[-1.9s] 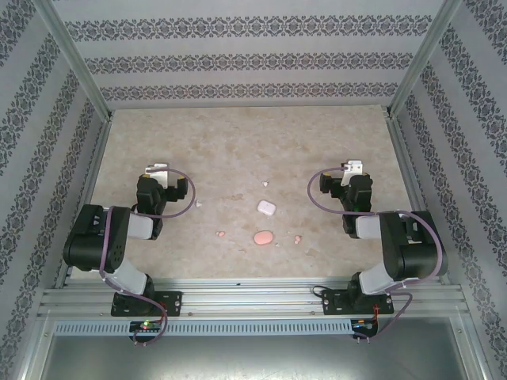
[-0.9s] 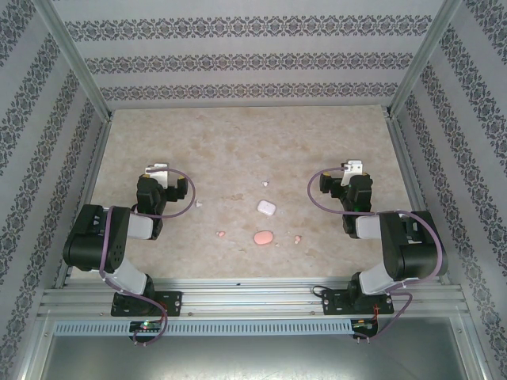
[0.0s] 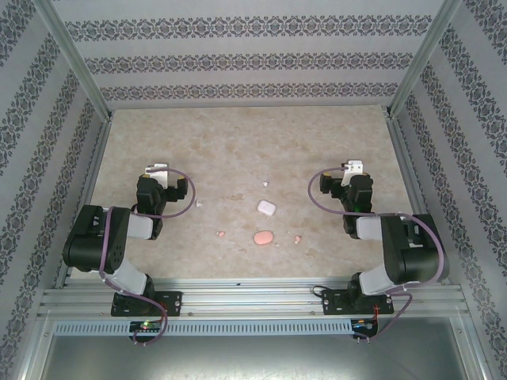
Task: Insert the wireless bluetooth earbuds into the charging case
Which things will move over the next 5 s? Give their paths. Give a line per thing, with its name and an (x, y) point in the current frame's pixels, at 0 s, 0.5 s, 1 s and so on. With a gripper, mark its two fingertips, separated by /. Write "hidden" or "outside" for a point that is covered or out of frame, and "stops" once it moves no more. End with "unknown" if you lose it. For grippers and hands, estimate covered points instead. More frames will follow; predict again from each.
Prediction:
pink charging case: (263, 237) (263, 237) (263, 237) (263, 237) (263, 237) (264, 232) (264, 225) (268, 214) (272, 213) (270, 202) (269, 191)
robot's left gripper: (153, 175)/(180, 176) (154, 161)/(182, 166) (225, 183)/(242, 202) (250, 225)/(259, 251) (258, 229)/(264, 251) (262, 232)/(266, 244) (264, 224)/(267, 232) (270, 207)/(273, 216) (271, 210)/(273, 219) (269, 200)/(274, 214) (249, 177)/(257, 195)
robot's right gripper: (328, 173)/(355, 173) (328, 166)/(356, 169) (301, 197)/(326, 200) (296, 214)/(321, 219) (296, 217)/(320, 224) (294, 216)/(317, 225) (288, 216)/(308, 227) (273, 209)/(291, 219) (269, 208)/(279, 216) (267, 205)/(270, 209) (271, 186)/(272, 191)

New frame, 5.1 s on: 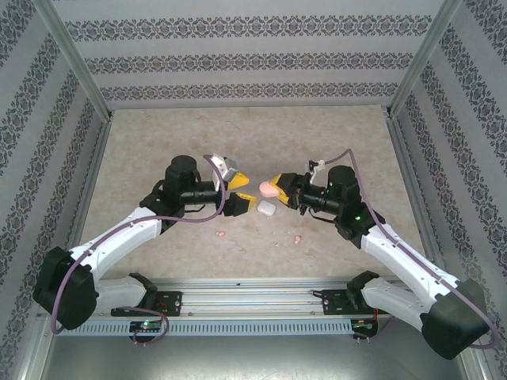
pink charging case: (269, 189) (270, 184) (269, 184) (269, 184) (265, 187) (258, 195) (256, 200) (255, 200) (255, 198) (257, 192) (256, 192)
robot's left gripper: (249, 181)/(255, 198) (261, 178)/(265, 192) (268, 181)/(270, 194) (270, 182)/(271, 191) (267, 185)/(268, 193) (257, 195)/(257, 202) (256, 201)/(255, 208) (256, 202)/(255, 209) (256, 200)/(255, 207) (256, 198)/(255, 205) (254, 195)/(254, 202)
robot's right gripper: (271, 183)/(272, 188) (272, 178)/(272, 183) (271, 178)/(272, 183) (269, 178)/(270, 184) (277, 167)/(281, 177) (270, 190)/(282, 178) (259, 206)/(268, 190) (256, 209)/(264, 194) (258, 200)/(263, 194) (267, 179)/(275, 175) (270, 180)/(283, 175)

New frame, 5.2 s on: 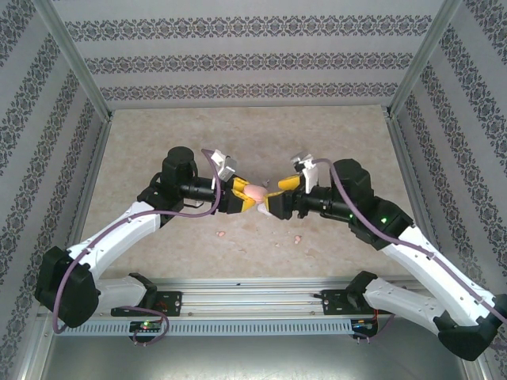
pink charging case: (255, 192) (255, 190) (254, 189) (253, 190) (253, 190) (253, 190) (253, 190) (253, 190) (247, 184) (229, 174) (208, 168)
robot's left gripper: (254, 193)/(254, 200) (254, 191)/(254, 198) (254, 193)/(253, 199) (254, 194)/(253, 201) (253, 196)/(252, 203) (251, 187)/(250, 208) (252, 190)/(251, 203) (252, 194)/(251, 201) (245, 188)/(246, 194) (224, 176)/(227, 179) (205, 175)/(209, 179)
robot's right gripper: (264, 197)/(279, 185) (258, 199)/(273, 185) (259, 184)/(274, 175) (256, 183)/(259, 181) (256, 184)/(257, 183) (256, 183)/(257, 182) (256, 183)/(257, 181) (253, 185)/(258, 179) (251, 188)/(264, 176) (264, 180)/(278, 181) (240, 220)/(249, 224)

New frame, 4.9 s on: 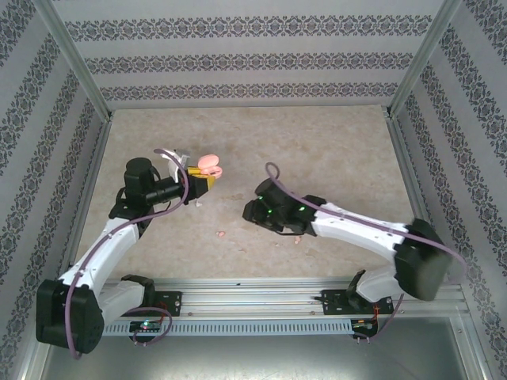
pink charging case: (210, 166) (203, 172) (202, 173) (202, 173) (201, 174) (206, 177) (214, 182) (230, 186) (244, 189) stops
robot's left gripper: (208, 173)/(212, 177) (200, 179)/(205, 183) (200, 180)/(204, 184) (200, 180)/(205, 185) (200, 181)/(205, 185) (201, 183)/(205, 187) (210, 188)/(214, 193) (230, 195)/(233, 201) (243, 194)/(245, 200) stops
robot's right gripper: (248, 214)/(259, 218) (219, 234)/(225, 237) (218, 231)/(224, 235) (217, 231)/(224, 236) (218, 231)/(224, 234) (221, 229)/(225, 230) (240, 216)/(244, 217) (270, 212)/(272, 213) (250, 200)/(253, 200) (246, 198)/(249, 198) (245, 195)/(248, 195)

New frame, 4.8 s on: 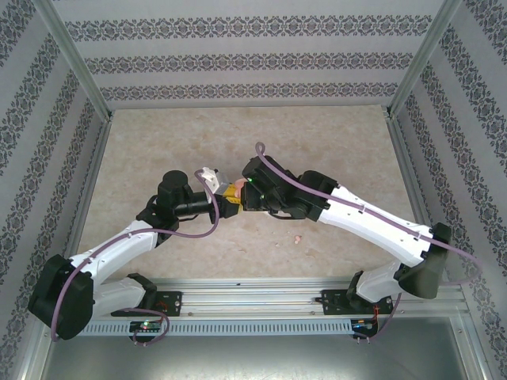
robot's right gripper: (246, 196)/(249, 196) (243, 195)/(246, 195) (241, 194)/(245, 195) (235, 195)/(246, 195) (238, 194)/(251, 194) (246, 191)/(252, 192) (249, 195)/(254, 196) (281, 204)/(287, 206) (292, 220)/(298, 223) (304, 235)/(310, 239) (264, 208)/(270, 211)

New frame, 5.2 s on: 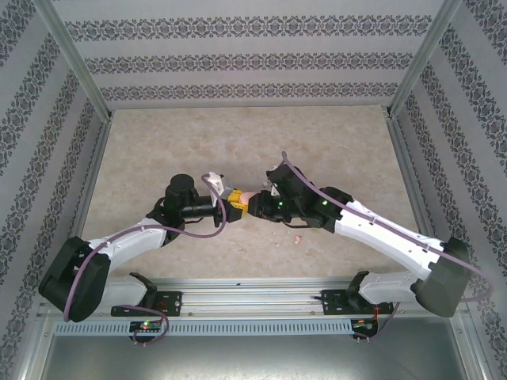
robot's right gripper: (249, 208)/(255, 210) (247, 190)/(253, 192) (245, 193)/(251, 195) (242, 195)/(248, 196) (235, 195)/(243, 196) (235, 201)/(244, 201) (238, 200)/(242, 200) (241, 200)/(245, 200) (247, 197)/(250, 197) (252, 200)/(255, 199) (254, 201)/(257, 200)

